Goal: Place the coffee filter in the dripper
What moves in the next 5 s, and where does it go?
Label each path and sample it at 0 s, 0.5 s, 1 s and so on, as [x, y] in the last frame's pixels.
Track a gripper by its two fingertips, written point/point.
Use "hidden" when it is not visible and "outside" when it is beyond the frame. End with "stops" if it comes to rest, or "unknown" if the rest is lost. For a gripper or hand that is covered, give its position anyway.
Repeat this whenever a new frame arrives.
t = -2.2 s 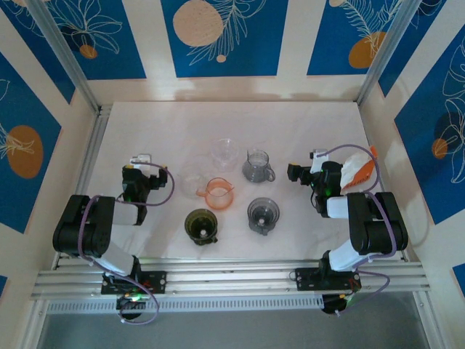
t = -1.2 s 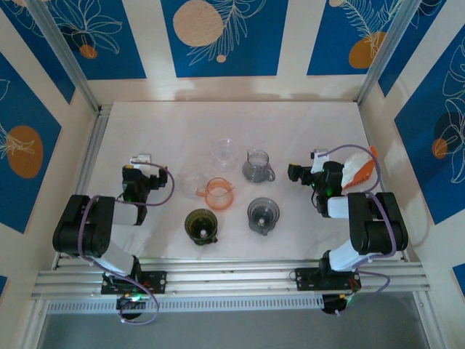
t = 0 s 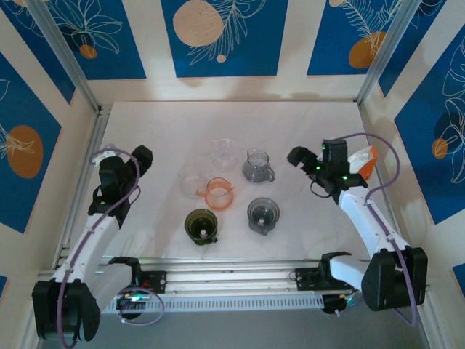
green glass dripper: [201, 226] [201, 226] [201, 226] [199, 224] [190, 221] [181, 219] stops
orange glass pitcher: [218, 193] [218, 193] [218, 193] [218, 193] [218, 193] [218, 193] [219, 199] [221, 210] [224, 222] stops
robot's left gripper: [132, 164]/[145, 149] [170, 193]/[184, 187] [182, 218]/[191, 215] [187, 221]/[189, 220] [176, 220]/[177, 220] [164, 220]/[171, 217] [158, 212]/[174, 204] [157, 209]/[173, 201] [156, 209]/[172, 200] [148, 209]/[166, 200] [146, 212]/[164, 202]
robot's right gripper: [293, 156]/[312, 170] [254, 187]/[277, 188] [248, 201]/[272, 197] [241, 196]/[265, 190] [219, 186]/[241, 177] [206, 178]/[228, 169] [206, 185]/[225, 175] [208, 195]/[223, 186] [212, 216]/[227, 205] [198, 208]/[214, 196] [185, 210]/[196, 202]

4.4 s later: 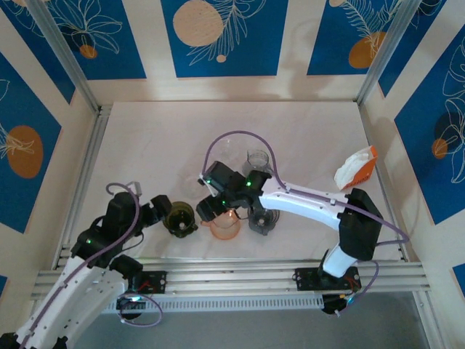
green glass dripper: [179, 219] [179, 219] [179, 220] [181, 205] [210, 200] [221, 205] [222, 210] stops
robot's left gripper: [149, 209]/[167, 200] [146, 212]/[164, 202] [146, 213]/[164, 203] [139, 210]/[159, 198] [137, 210]/[156, 198] [139, 212]/[158, 200] [140, 212]/[159, 200] [141, 212]/[160, 200] [141, 212]/[160, 201] [144, 213]/[163, 201] [153, 209]/[171, 198]
robot's right gripper: [203, 211]/[220, 199] [184, 209]/[197, 199] [186, 209]/[188, 207] [185, 196]/[186, 195] [224, 186]/[224, 186] [234, 199]/[235, 198] [234, 199]/[235, 199] [235, 199]/[236, 199] [232, 201]/[244, 197] [233, 198]/[248, 194] [260, 182]/[277, 179]

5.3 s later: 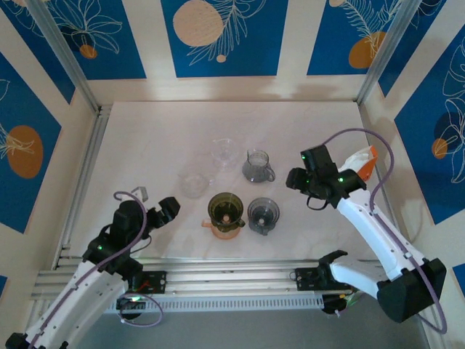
orange and white filter pack: [357, 168] [357, 168] [357, 168] [356, 168] [340, 161] [314, 151] [295, 146] [288, 144] stops
white paper coffee filter: [352, 165] hidden [352, 165] [352, 165] [337, 160] [312, 151] [295, 148] [288, 146] stops
robot's right gripper: [292, 180]/[309, 185] [333, 171]/[345, 181] [350, 164]/[361, 171] [354, 170]/[361, 174] [356, 171]/[356, 171] [320, 151]/[320, 151] [298, 146]/[299, 146] [295, 147]/[303, 146] [287, 137]/[295, 138] [286, 140]/[292, 142] [286, 141]/[292, 143]

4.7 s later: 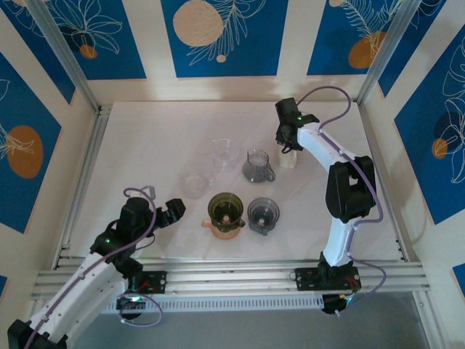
white paper coffee filter: [288, 146] [288, 146] [288, 145] [287, 140] [289, 142] [283, 152] [257, 178] [231, 204] [229, 205] stops
robot's left gripper: [162, 212]/[181, 203] [162, 212]/[182, 203] [162, 212]/[182, 203] [162, 212]/[182, 203] [162, 212]/[182, 203] [161, 206]/[181, 198] [161, 208]/[181, 201] [164, 210]/[183, 204] [166, 212]/[185, 205] [169, 210]/[187, 203] [185, 196]/[197, 191]
robot's right gripper: [286, 140]/[293, 142] [286, 140]/[292, 142] [290, 140]/[290, 140] [290, 130]/[290, 130] [300, 129]/[300, 129] [286, 148]/[287, 148] [251, 195]/[252, 195] [230, 197]/[230, 196] [219, 202]/[219, 202] [214, 207]/[225, 201] [233, 194]/[247, 189]

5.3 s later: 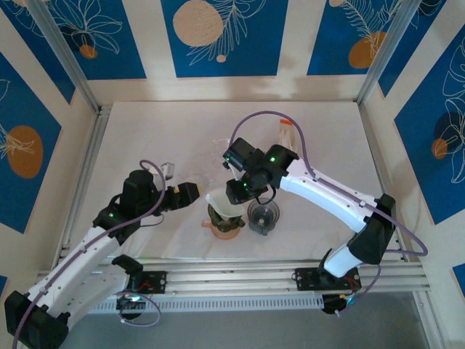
robot's left gripper: [189, 193]/[201, 190] [198, 199]/[208, 197] [201, 205]/[212, 205] stops
robot's right gripper: [233, 198]/[240, 195] [236, 201]/[237, 200] [239, 201]/[239, 200] [233, 201]/[246, 193] [227, 204]/[243, 195] [228, 210]/[245, 200] [228, 213]/[245, 204] [228, 214]/[245, 205] [228, 214]/[245, 205] [230, 205]/[248, 197] [241, 206]/[257, 200]

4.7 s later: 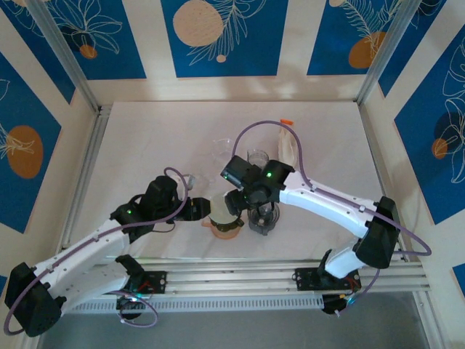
robot's left gripper: [201, 207]/[211, 206] [201, 207]/[211, 206] [200, 207]/[212, 206] [199, 203]/[213, 203] [184, 197]/[199, 197] [183, 223]/[194, 221] [177, 207]/[183, 204] [178, 206]/[183, 204] [179, 205]/[183, 203] [183, 199]/[184, 198] [184, 185]/[186, 184]
robot's right gripper: [234, 206]/[252, 198] [240, 206]/[258, 200] [237, 205]/[256, 199] [236, 198]/[255, 191] [251, 199]/[270, 193] [268, 228]/[284, 225] stops

